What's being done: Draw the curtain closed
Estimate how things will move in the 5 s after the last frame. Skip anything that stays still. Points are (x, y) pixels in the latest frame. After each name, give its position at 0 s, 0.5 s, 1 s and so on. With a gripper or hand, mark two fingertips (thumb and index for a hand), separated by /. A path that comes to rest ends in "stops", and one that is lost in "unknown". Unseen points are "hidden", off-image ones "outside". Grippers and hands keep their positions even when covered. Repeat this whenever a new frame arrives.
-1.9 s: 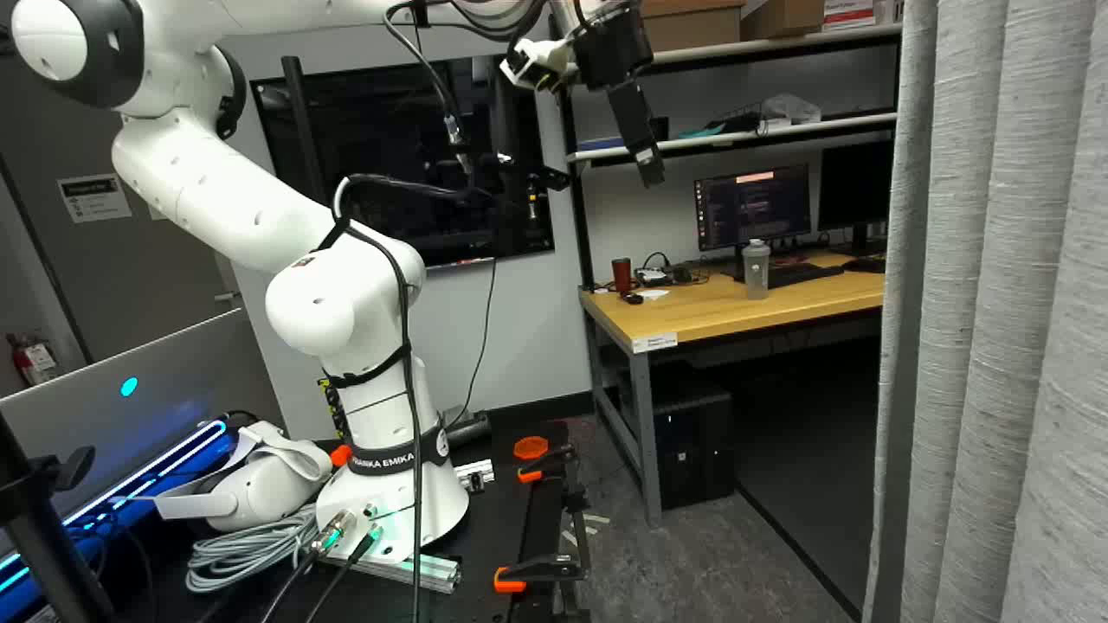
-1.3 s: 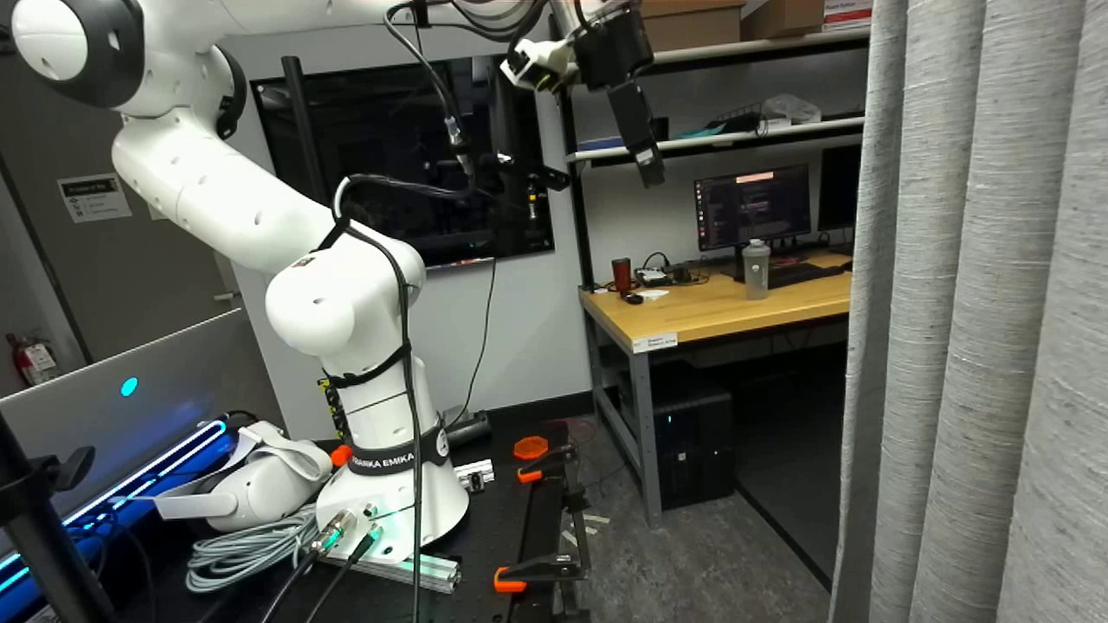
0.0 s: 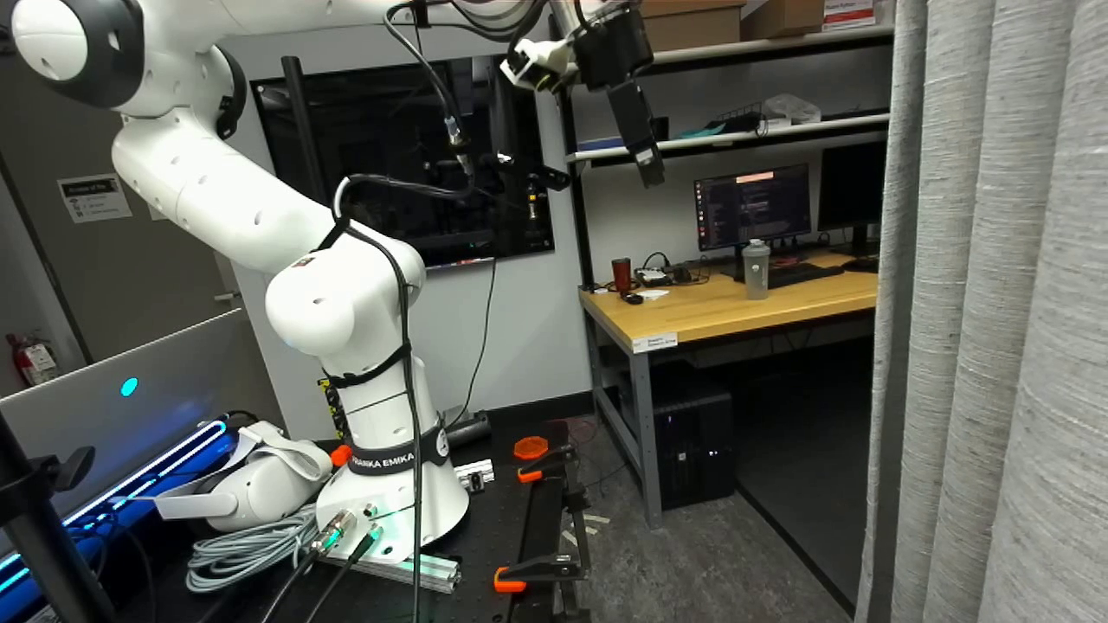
gripper: (656, 183)/(658, 175) (656, 183)/(658, 175) (656, 184)/(658, 175) (685, 195)/(684, 185) (686, 197)/(685, 187) (687, 199)/(686, 189) (706, 216)/(707, 203) (794, 183)/(779, 177) (909, 102)/(867, 115) outside/(941, 11) outside

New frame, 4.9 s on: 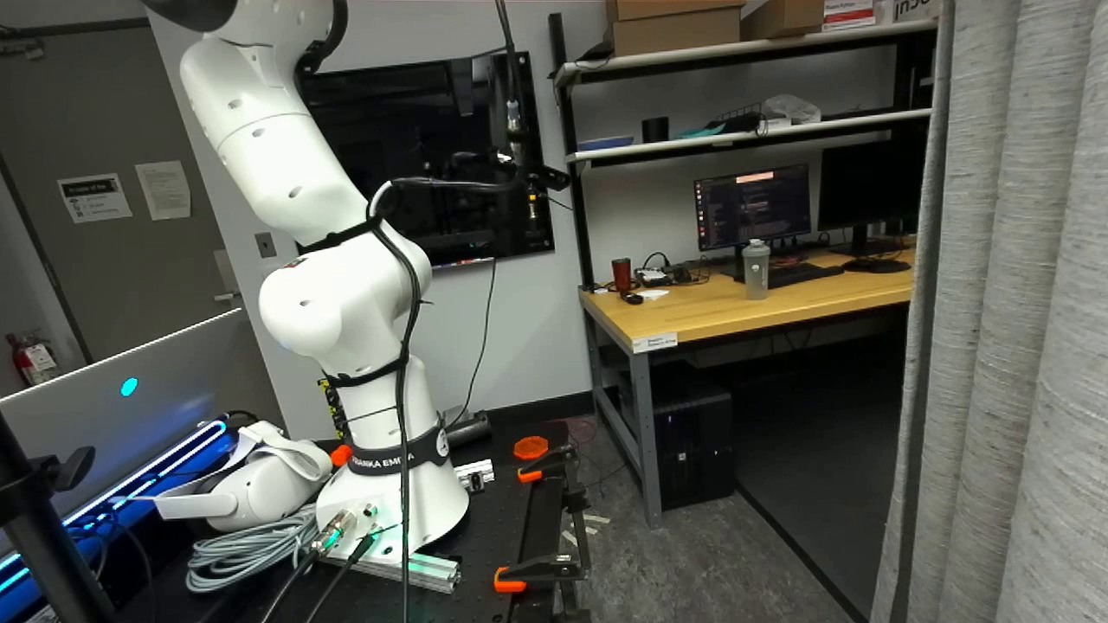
grey fabric curtain: (1009, 324) (1019, 325) (1025, 325) (1030, 325) (1035, 325) (980, 312) (926, 306) (885, 308) (866, 307) (849, 303) (837, 301)
human hand: outside outside outside outside outside outside outside (64, 185)/(112, 168) (152, 216)/(183, 203) (162, 246)/(189, 232) (174, 254)/(203, 240)
gripper: outside outside outside outside outside outside outside (687, 10)/(685, 10) (634, 30)/(633, 30) (580, 43)/(579, 43) (555, 42)/(554, 41)

